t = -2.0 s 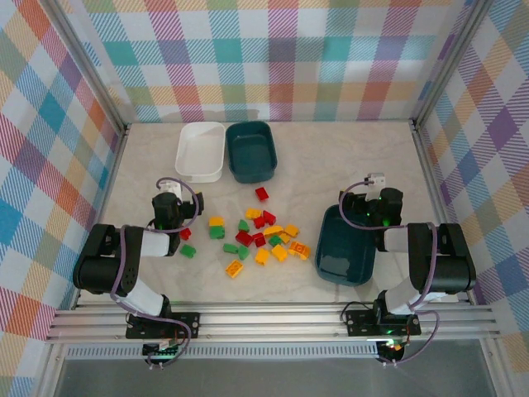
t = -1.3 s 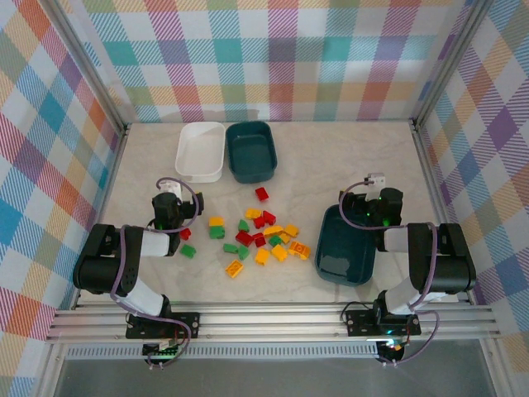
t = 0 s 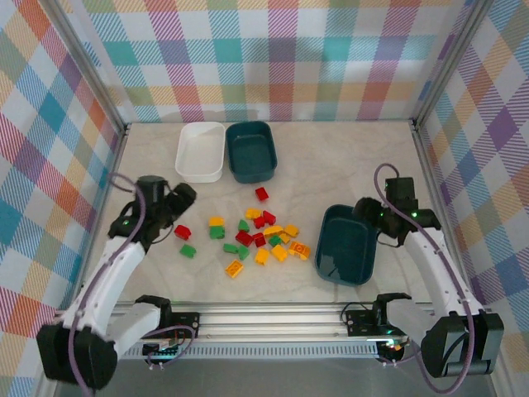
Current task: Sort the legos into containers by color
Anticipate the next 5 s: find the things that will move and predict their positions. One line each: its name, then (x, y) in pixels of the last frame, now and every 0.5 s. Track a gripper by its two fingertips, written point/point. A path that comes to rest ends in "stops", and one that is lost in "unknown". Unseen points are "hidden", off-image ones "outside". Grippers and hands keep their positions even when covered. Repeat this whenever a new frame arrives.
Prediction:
white container: (201, 152) (201, 152) (201, 152) (201, 152) (201, 152) (201, 152) (204, 154) (209, 157) stops
dark teal container: (251, 151) (251, 151) (251, 151) (251, 151) (251, 151) (251, 152) (253, 153) (258, 155) stops
dark teal container: (346, 245) (346, 245) (345, 243) (341, 218) (333, 184) (321, 169) (315, 166) (314, 167) (314, 164) (310, 161) (308, 160)
robot's left gripper: (173, 209)/(190, 193) (212, 220)/(232, 209) (215, 210)/(236, 199) (212, 204)/(234, 194) (205, 169)/(226, 158) (210, 157)/(230, 149) (218, 159)/(229, 156) (233, 172)/(240, 171) (235, 172)/(242, 171) (228, 167)/(252, 166) (220, 158)/(247, 153)
robot's right gripper: (360, 210)/(381, 221) (363, 236)/(383, 249) (368, 237)/(377, 243) (375, 228)/(375, 228) (359, 177)/(360, 178) (342, 159)/(342, 160) (334, 160)/(334, 160) (336, 154)/(336, 155) (333, 158)/(334, 158) (329, 153)/(330, 154) (321, 149)/(332, 152)

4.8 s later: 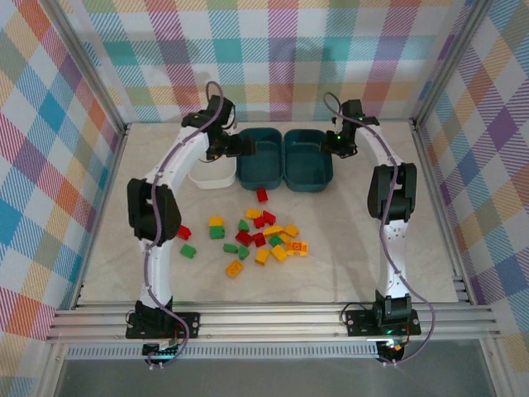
large yellow lego brick: (297, 248) (297, 248) (297, 248) hidden hidden (298, 226) (300, 174) (301, 156) (306, 160) stops
robot's left gripper: (223, 155)/(250, 153) (204, 178)/(232, 170) (199, 237)/(223, 225) (204, 239)/(227, 226) (203, 238)/(226, 225) (198, 236)/(222, 223) (179, 238)/(200, 218) (177, 240)/(198, 219) (176, 239)/(197, 217) (176, 240)/(194, 222) (179, 240)/(187, 233)
robot's right gripper: (323, 150)/(329, 151) (327, 137)/(343, 141) (300, 248)/(323, 243) (291, 250)/(315, 250) (290, 244)/(308, 245) (297, 233)/(313, 234) (304, 155)/(319, 158) (294, 153)/(309, 155) (297, 146)/(316, 149) (293, 184)/(313, 186) (298, 202)/(316, 204)

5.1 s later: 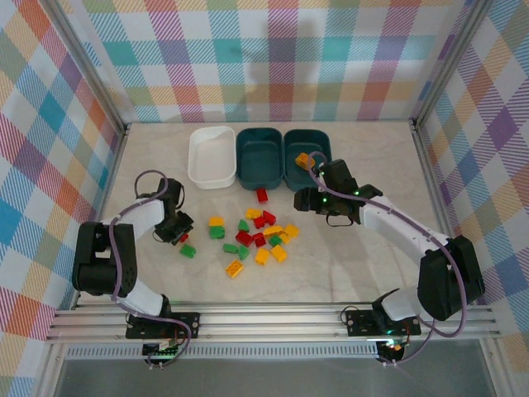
red lego brick: (181, 235) (190, 195) (214, 153) (222, 157) stops
green lego brick: (217, 232) (217, 232) (217, 232) (217, 232) (217, 232) (217, 232) hidden hidden hidden (259, 167) (259, 167)
robot's left gripper: (180, 239)/(186, 233) (186, 192)/(192, 186) (213, 157)/(219, 152) (207, 152)/(225, 138) (166, 230)/(185, 208) (163, 233)/(183, 210) (164, 233)/(183, 210) (171, 233)/(190, 211) (192, 236)/(213, 217) (199, 232)/(220, 213) (198, 230)/(218, 208)
robot's right gripper: (297, 202)/(316, 204) (291, 193)/(309, 195) (283, 184)/(300, 186) (261, 197)/(280, 196) (212, 235)/(234, 227) (205, 232)/(225, 225) (217, 233)/(228, 229) (233, 190)/(245, 186) (254, 154)/(265, 153) (251, 154)/(269, 151) (262, 192)/(282, 189)

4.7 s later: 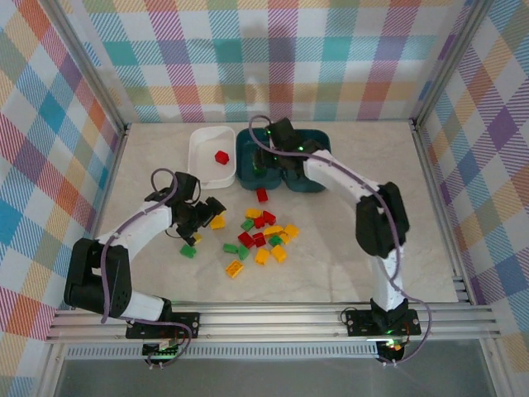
yellow lego brick: (217, 222) (217, 222) hidden hidden hidden (303, 162) (303, 171) (303, 177) stops
green lego brick: (188, 251) (188, 251) (188, 251) (188, 251) (188, 251) (188, 251) (188, 251) (188, 251) (189, 252) (194, 249) (198, 245)
robot's left gripper: (202, 236)/(222, 215) (190, 230)/(210, 208) (163, 249)/(176, 222) (167, 250)/(180, 223) (171, 246)/(185, 220) (177, 259)/(194, 234) (179, 261)/(195, 238) (180, 261)/(194, 244) (180, 260)/(191, 249) (192, 247)/(201, 238) (193, 245)/(205, 233)
robot's right gripper: (259, 159)/(278, 156) (248, 207)/(270, 202) (206, 225)/(229, 218) (212, 221)/(224, 217) (226, 196)/(238, 193) (303, 155)/(315, 156) (298, 155)/(315, 156) (309, 160)/(328, 162) (320, 186)/(339, 187) stops

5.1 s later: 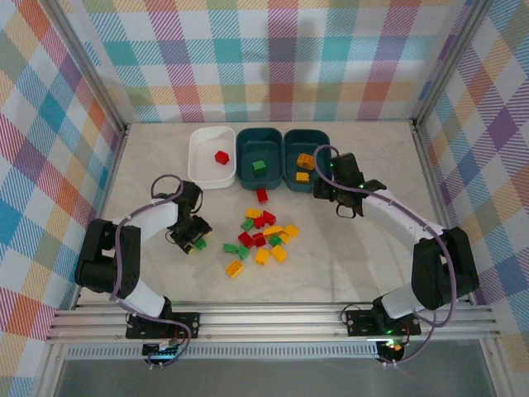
green lego brick: (199, 244) (220, 210) (242, 176) (262, 150) (274, 163) (269, 165) stops
robot's left gripper: (193, 248)/(205, 237) (196, 245)/(202, 239) (230, 177)/(237, 172) (259, 149)/(266, 145) (257, 156)/(273, 150) (231, 171)/(253, 163) (221, 235)/(242, 232) (236, 221)/(252, 222) (241, 216)/(254, 219) (237, 218)/(255, 222) (238, 223)/(253, 226)
robot's right gripper: (319, 187)/(338, 189) (320, 195)/(338, 197) (319, 202)/(337, 206) (319, 200)/(337, 205) (319, 200)/(338, 205) (309, 204)/(327, 207) stops

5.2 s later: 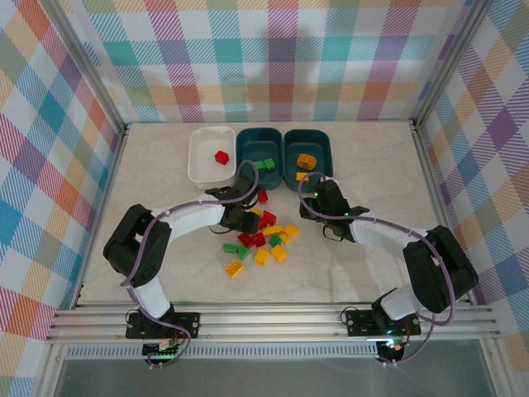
robot's left gripper: (238, 223)/(252, 226) (237, 219)/(250, 222) (238, 220)/(247, 222) (240, 215)/(247, 216) (255, 165)/(262, 165) (261, 152)/(272, 152) (247, 166)/(264, 166) (181, 237)/(206, 226) (173, 250)/(198, 236) stops
robot's right gripper: (306, 205)/(324, 206) (305, 205)/(324, 207) (305, 205)/(324, 207) (305, 205)/(324, 207) (306, 205)/(324, 206) (306, 202)/(325, 203) (306, 199)/(326, 200) (265, 217)/(284, 212) (262, 211)/(281, 213) (262, 208)/(274, 211) (266, 218)/(280, 217)

